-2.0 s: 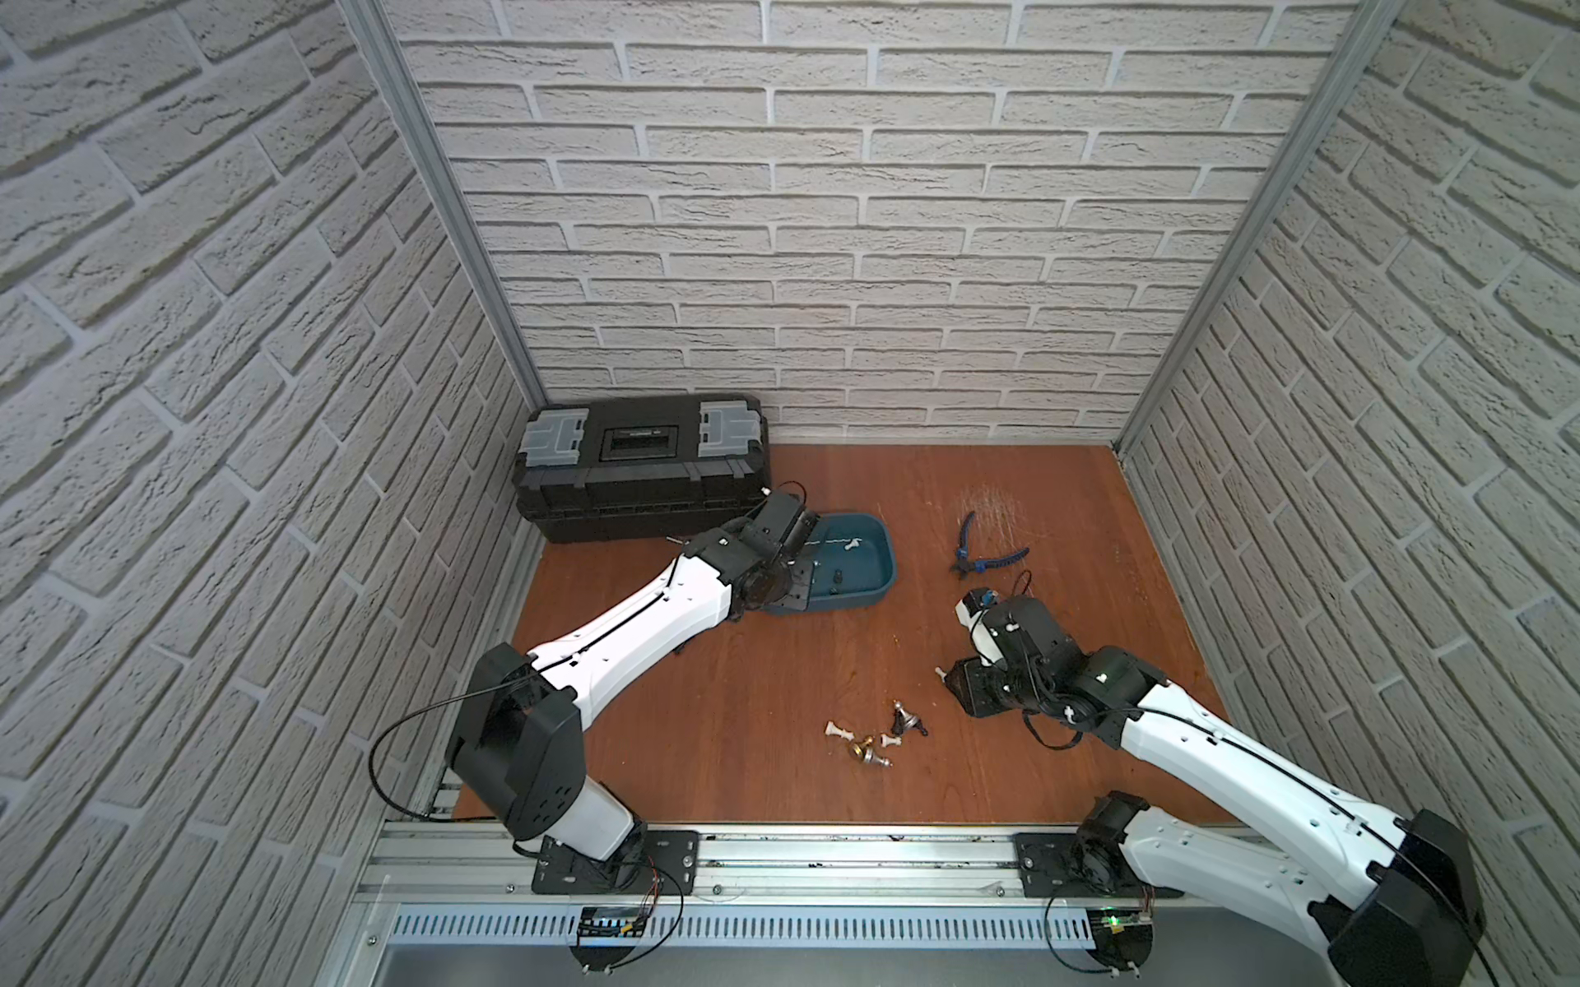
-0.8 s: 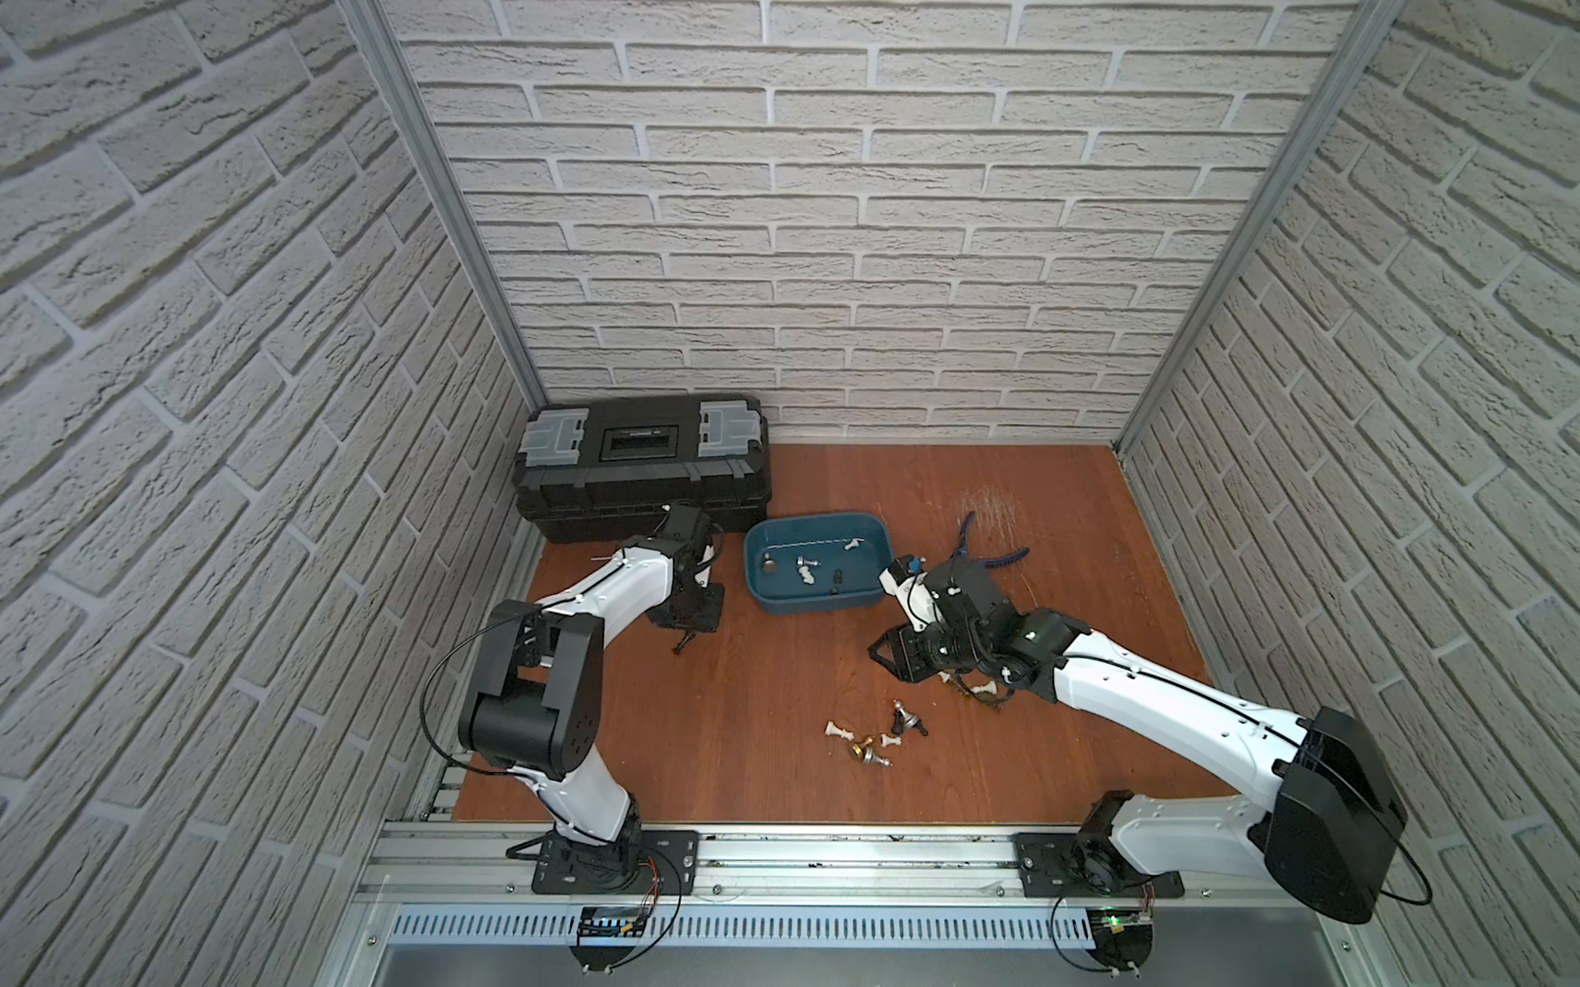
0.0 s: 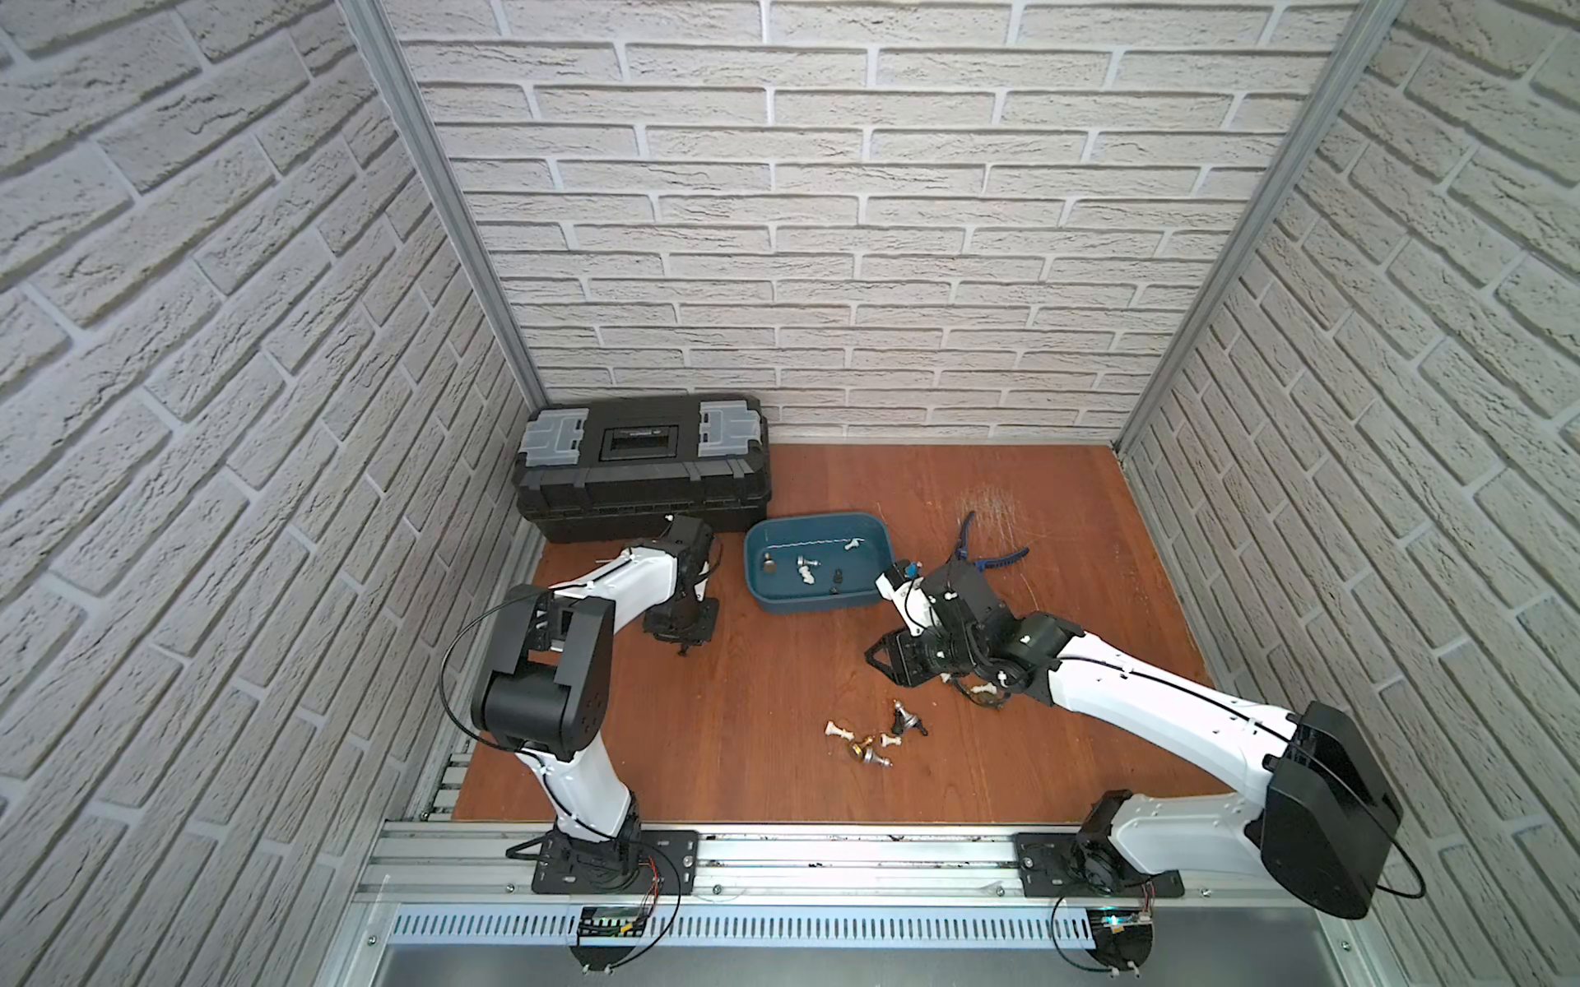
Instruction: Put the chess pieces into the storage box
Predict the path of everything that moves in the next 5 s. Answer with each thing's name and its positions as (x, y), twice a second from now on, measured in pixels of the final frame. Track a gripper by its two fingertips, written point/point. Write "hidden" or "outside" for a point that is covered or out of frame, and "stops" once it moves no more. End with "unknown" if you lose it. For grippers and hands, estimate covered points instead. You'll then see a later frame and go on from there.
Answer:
black chess piece: (684, 644) hidden hidden hidden (834, 563) (834, 563) (834, 563) (834, 563) (834, 563) hidden hidden
robot's left gripper: (681, 640)/(696, 641) (691, 634)/(702, 635) (741, 541)/(753, 543) (825, 536)/(835, 538) (817, 540)/(837, 544) (790, 542)/(813, 545) (681, 611)/(712, 607) (662, 623)/(693, 618) (664, 624)/(695, 619) (668, 621)/(699, 617) (669, 605)/(700, 603)
robot's right gripper: (866, 658)/(884, 650) (868, 656)/(887, 648) (892, 643)/(911, 634) (915, 642)/(936, 634) (905, 665)/(925, 657) (879, 711)/(894, 699) (829, 739)/(841, 719) (828, 738)/(839, 719) (833, 726)/(838, 718) (793, 650)/(798, 643) (809, 543)/(815, 540)

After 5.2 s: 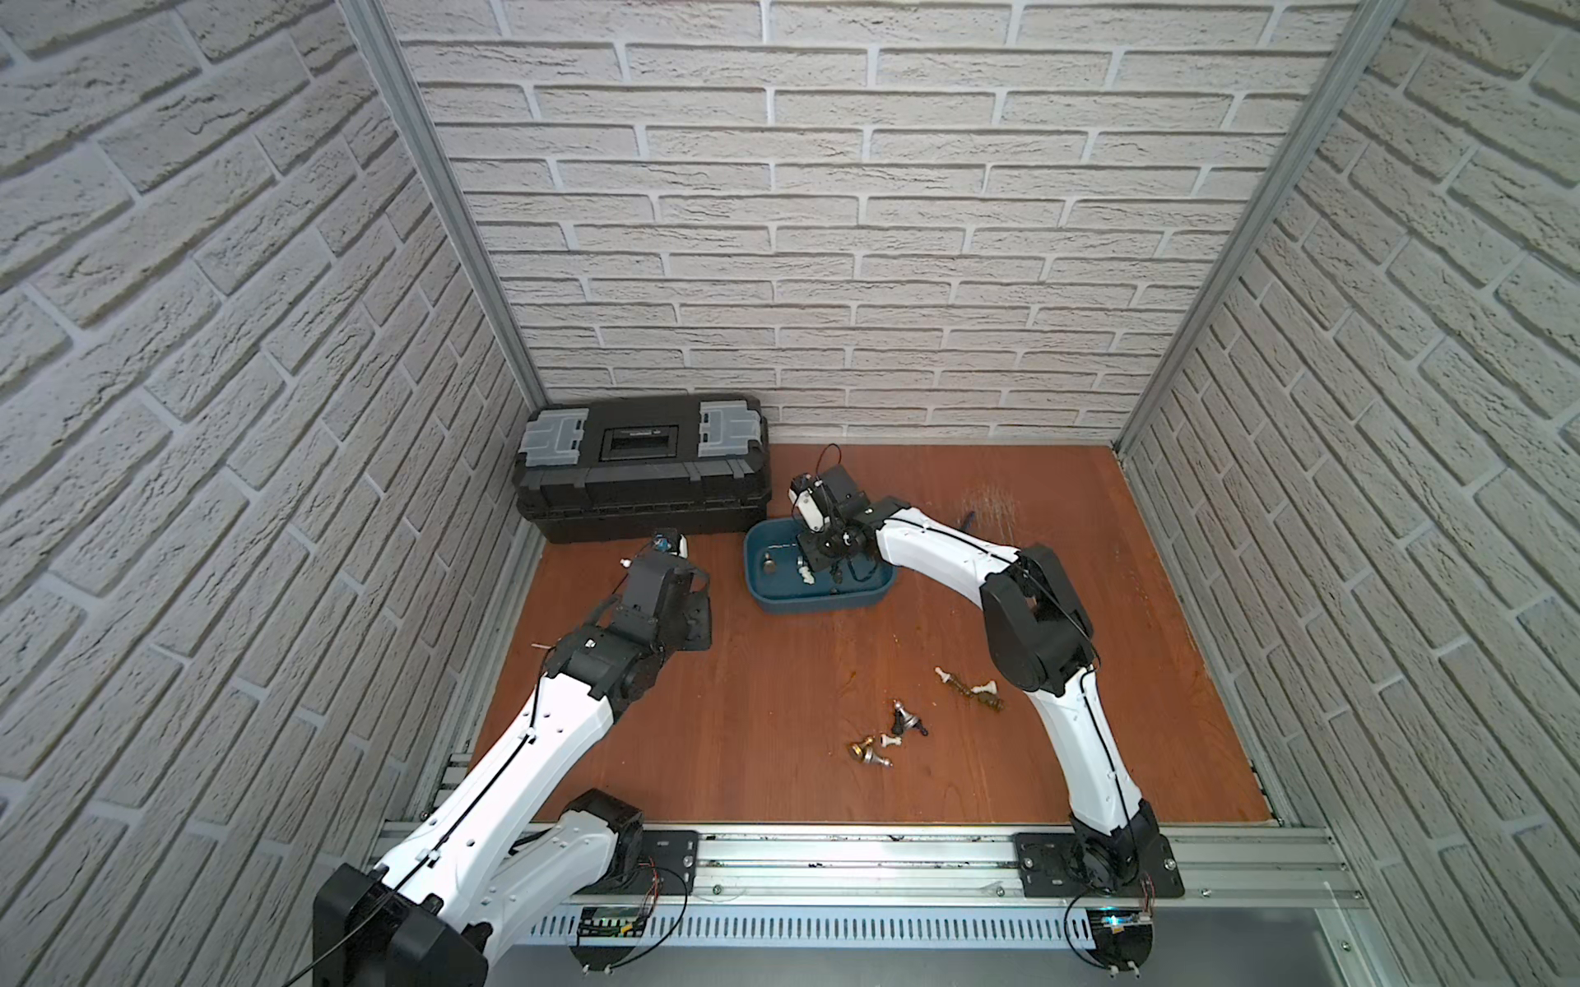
robot's left gripper: (674, 606)/(703, 605) (698, 602)/(727, 604) (804, 646)/(829, 661) (842, 671)/(865, 688) (857, 707)/(879, 726) (851, 718)/(872, 736) (847, 721)/(870, 741) (850, 736)/(871, 755) (850, 736)/(866, 751) (843, 741)/(850, 746) (826, 735)/(847, 750)
robot's right gripper: (806, 548)/(815, 544) (825, 544)/(841, 536) (891, 613)/(909, 606) (918, 647)/(937, 641) (926, 637)/(946, 631) (926, 639)/(945, 634) (923, 659)/(940, 654) (931, 669)/(946, 664) (927, 719)/(937, 712) (922, 756)/(930, 748) (910, 762)/(919, 753)

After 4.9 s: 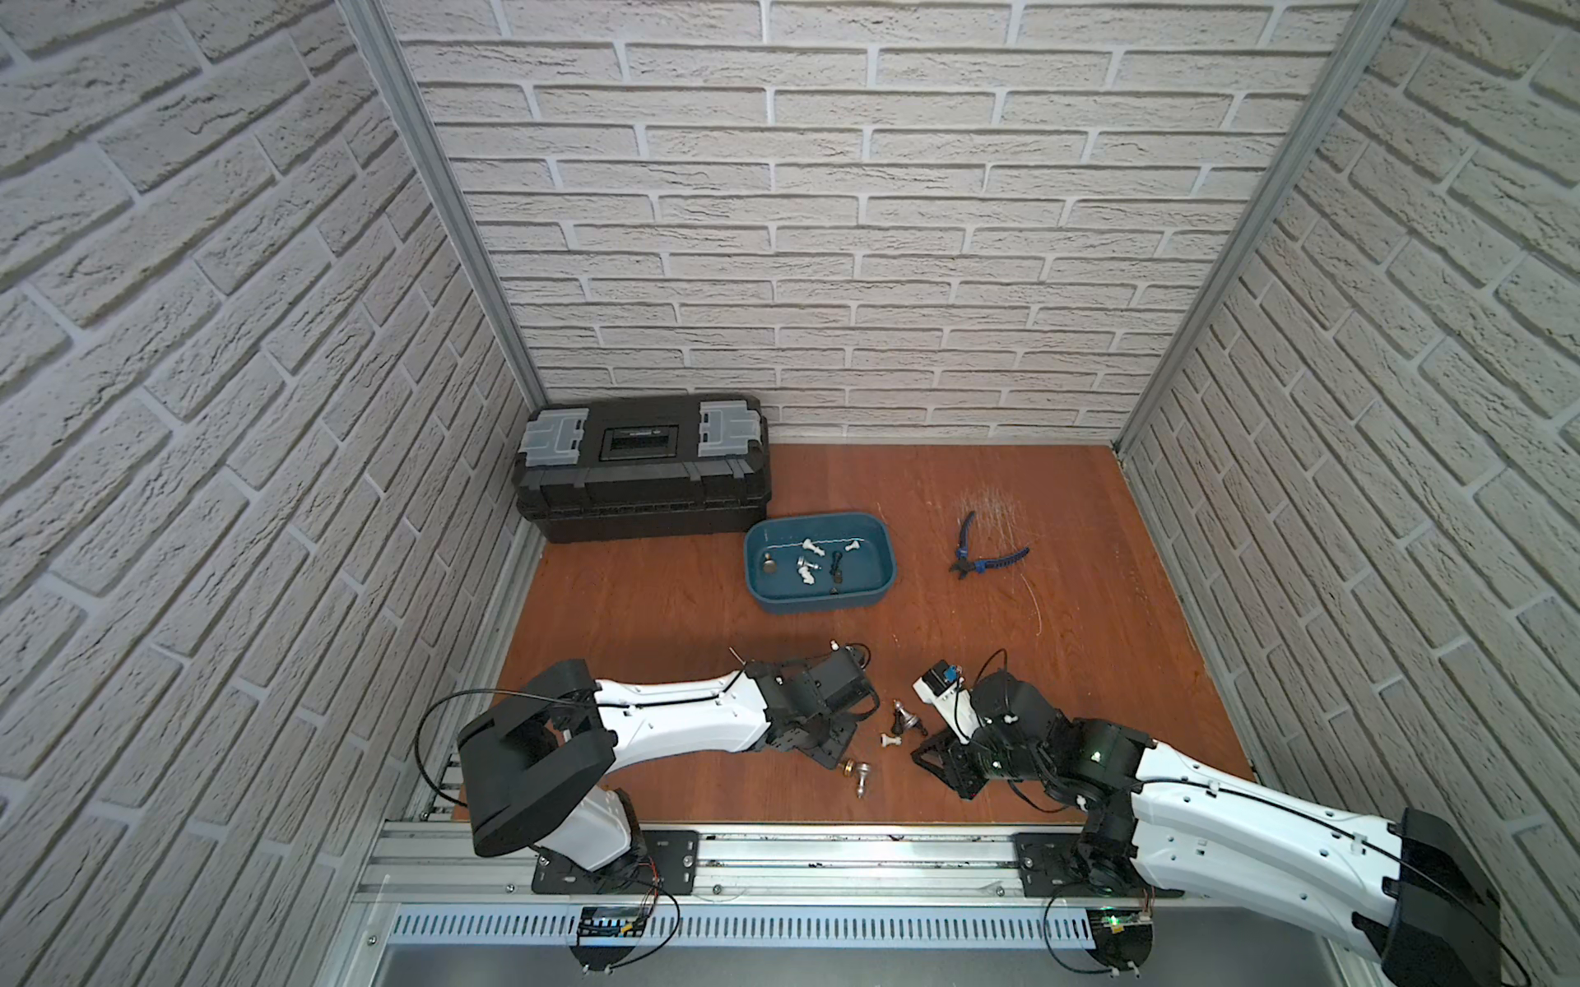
gold chess piece: (847, 762) (844, 795) (844, 797) hidden hidden hidden hidden (778, 563) stops
robot's left gripper: (821, 731)/(841, 743) (832, 748)/(853, 769) (835, 748)/(858, 771) (846, 776)/(863, 797) (831, 769)/(842, 781) (796, 667)/(810, 672) (781, 527)/(794, 528) (776, 546)/(795, 548) (762, 548)/(783, 550) (716, 602)/(742, 602) (703, 617)/(729, 616)
robot's right gripper: (913, 759)/(923, 750) (905, 766)/(915, 757) (903, 775)/(912, 766) (903, 774)/(913, 765) (899, 778)/(908, 769) (891, 752)/(902, 741) (882, 737)/(893, 726) (878, 739)/(890, 727) (875, 777)/(890, 757) (848, 798)/(864, 776) (838, 787)/(854, 767)

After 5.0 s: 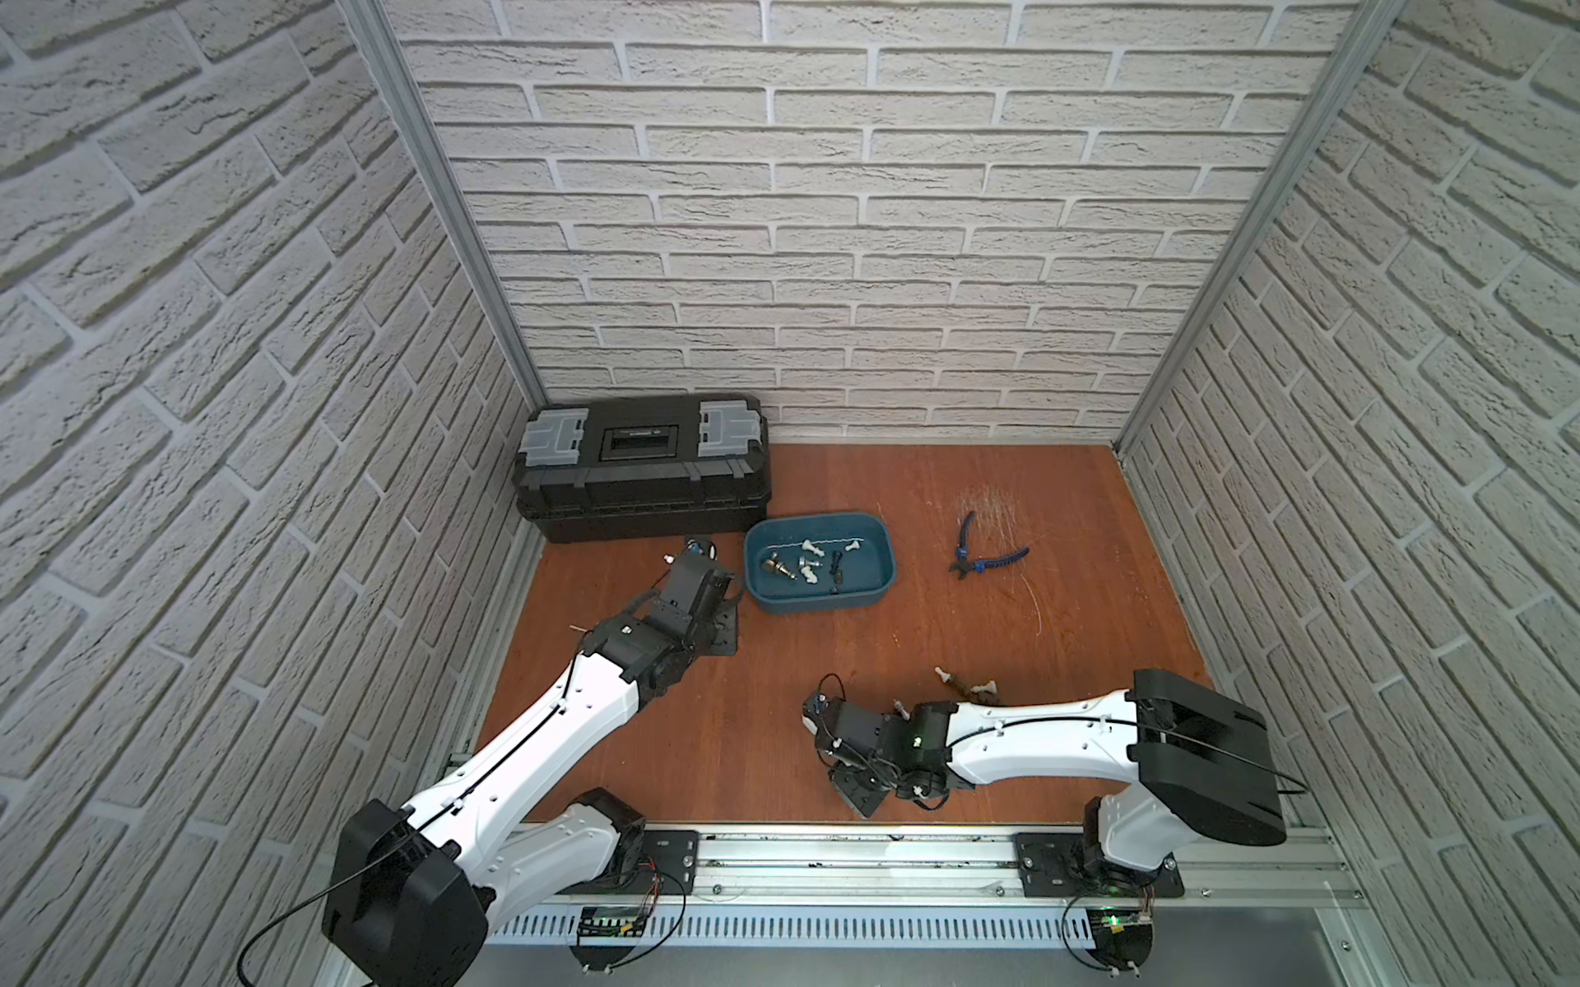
robot's left gripper: (703, 617)/(729, 616) (700, 624)/(726, 624) (692, 619)/(718, 617) (684, 631)/(710, 629) (681, 636)/(707, 634) (686, 638)/(711, 636) (727, 642)/(752, 646) (845, 670)/(861, 691) (884, 678)/(895, 700) (890, 688)/(900, 709) (882, 702)/(892, 724)
robot's right gripper: (837, 786)/(854, 767) (841, 779)/(851, 766) (807, 680)/(819, 668) (795, 571)/(807, 564) (838, 557)/(850, 550) (848, 562)/(865, 553) (867, 555)/(886, 547) (905, 585)/(926, 577) (939, 583)/(961, 575) (943, 594)/(965, 586) (934, 598)/(955, 590)

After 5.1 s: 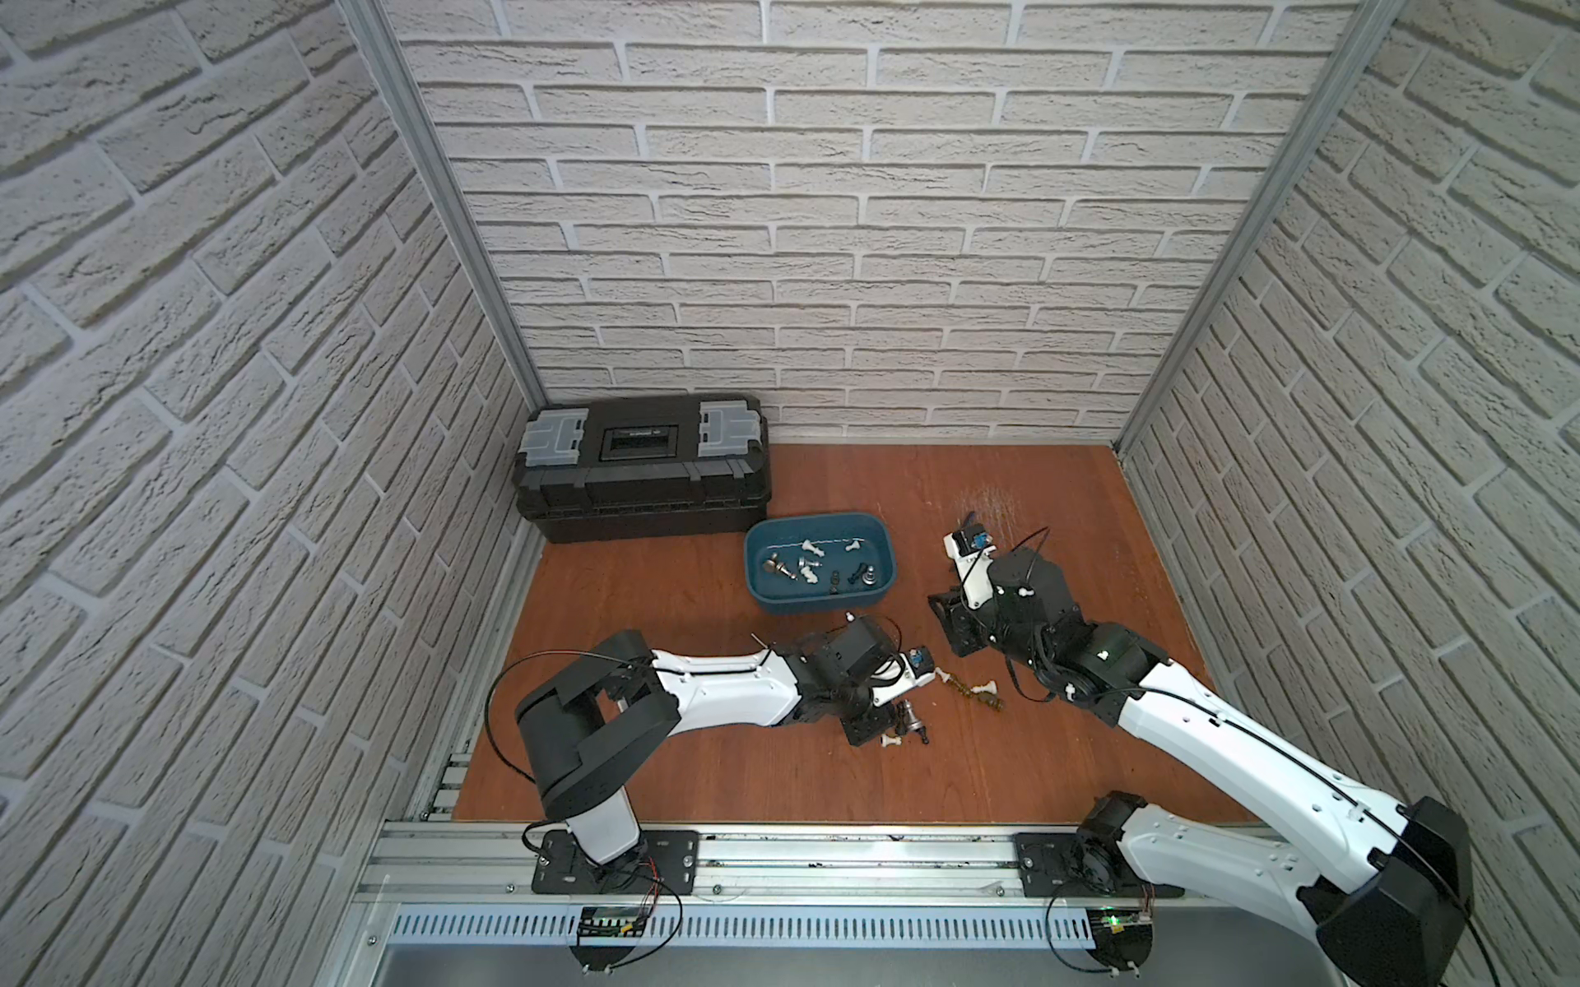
white pawn: (891, 740) hidden hidden hidden hidden hidden (795, 585) hidden hidden hidden hidden
robot's left gripper: (886, 704)/(897, 726) (892, 720)/(901, 742) (895, 737)/(900, 751) (880, 737)/(885, 749) (880, 736)/(883, 744) (842, 632)/(847, 637) (788, 546)/(796, 549) (780, 550)/(799, 558) (821, 578)/(840, 589) (854, 619)/(874, 631) (874, 640)/(895, 650)
robot's right gripper: (932, 599)/(953, 590) (927, 601)/(948, 593) (927, 602)/(947, 594) (925, 601)/(946, 592) (925, 599)/(946, 591) (920, 601)/(941, 593) (911, 611)/(931, 604) (923, 649)/(943, 641) (938, 698)/(953, 693) (931, 728)/(946, 722) (925, 733)/(938, 728)

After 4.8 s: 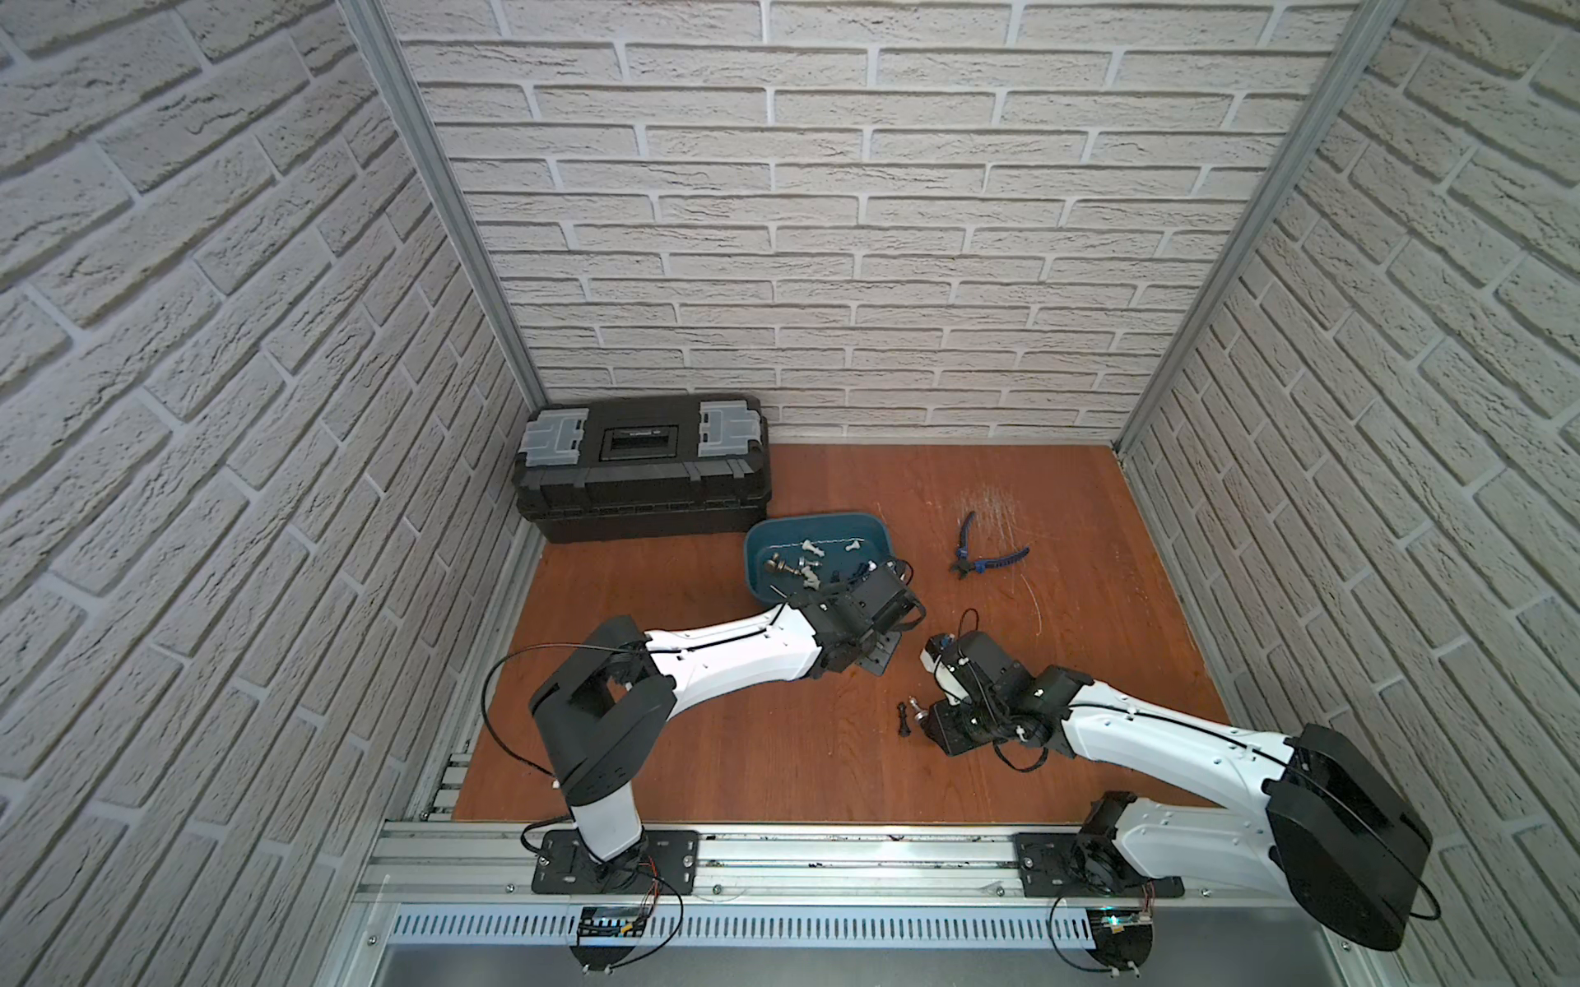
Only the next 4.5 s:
black chess piece: (904, 721) (904, 721) (899, 721) (882, 719) (863, 715) (857, 713) hidden hidden hidden hidden
black pawn: (928, 728) (928, 728) (928, 728) hidden hidden hidden hidden (827, 572) stops
robot's left gripper: (861, 629)/(882, 640) (878, 652)/(900, 660) (893, 659)/(916, 665) (896, 666)/(919, 671) (820, 633)/(845, 636) (769, 654)/(793, 656) (775, 663)/(800, 669) (853, 678)/(877, 690) (870, 698)/(894, 709) (883, 711)/(907, 721)
robot's right gripper: (925, 732)/(940, 727) (924, 735)/(936, 731) (926, 736)/(931, 734) (922, 725)/(927, 723) (881, 639)/(886, 638) (819, 567)/(823, 566) (822, 564)/(837, 559) (895, 588)/(913, 582) (919, 589)/(939, 583) (925, 592)/(946, 587)

